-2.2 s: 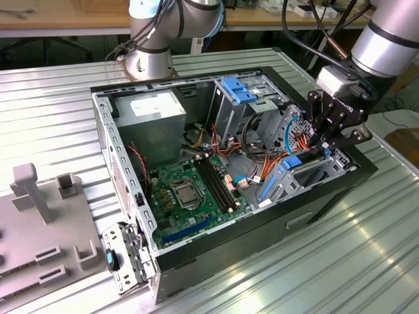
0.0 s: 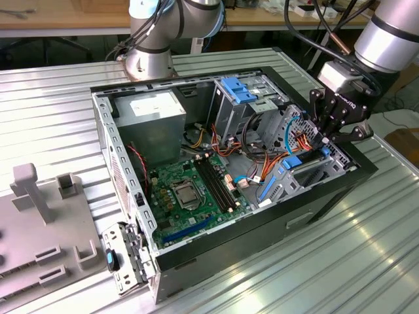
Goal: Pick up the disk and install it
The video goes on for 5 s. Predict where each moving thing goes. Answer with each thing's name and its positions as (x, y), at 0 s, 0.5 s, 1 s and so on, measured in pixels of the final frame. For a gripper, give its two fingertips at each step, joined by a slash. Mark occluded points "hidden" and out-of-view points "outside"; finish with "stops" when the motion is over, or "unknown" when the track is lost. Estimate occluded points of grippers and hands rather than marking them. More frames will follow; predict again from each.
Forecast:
gripper: (315, 146)/(316, 146) (318, 143)/(318, 143) (322, 137)/(322, 138) (325, 132)/(325, 132) (317, 123)/(317, 123) (315, 117)/(315, 117) (314, 113)/(314, 113) (317, 113)/(317, 113) (312, 110)/(321, 115) (305, 103)/(315, 110) (303, 106)/(313, 112)

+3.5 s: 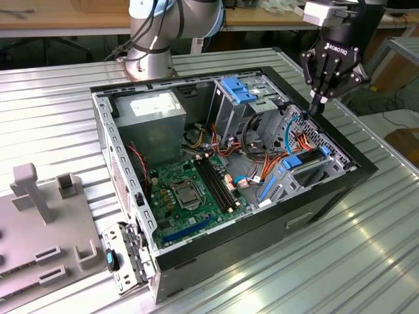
gripper: (317, 113)/(317, 113) (312, 110)/(321, 115) (305, 103)/(315, 110) (303, 106)/(313, 112) (298, 106)/(309, 111) (301, 109)/(312, 114) (302, 112)/(312, 117) stops

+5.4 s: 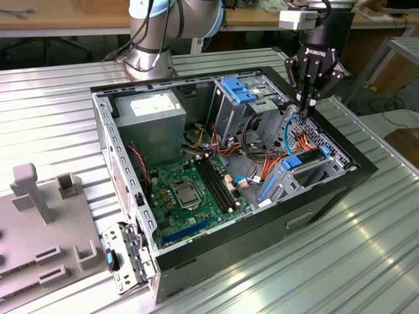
blue SATA data cable: (287, 129) (288, 130) (289, 131) (291, 132) (292, 133) (292, 134) (292, 136) stops
gripper: (305, 115)/(308, 117) (305, 115)/(308, 117) (306, 116)/(308, 117) (309, 120)/(312, 121) (314, 127)/(317, 128) (316, 132)/(319, 133) (317, 135)/(319, 137) (318, 141)/(321, 143) (315, 142)/(318, 144) (312, 140)/(315, 143) (314, 145)/(317, 147)

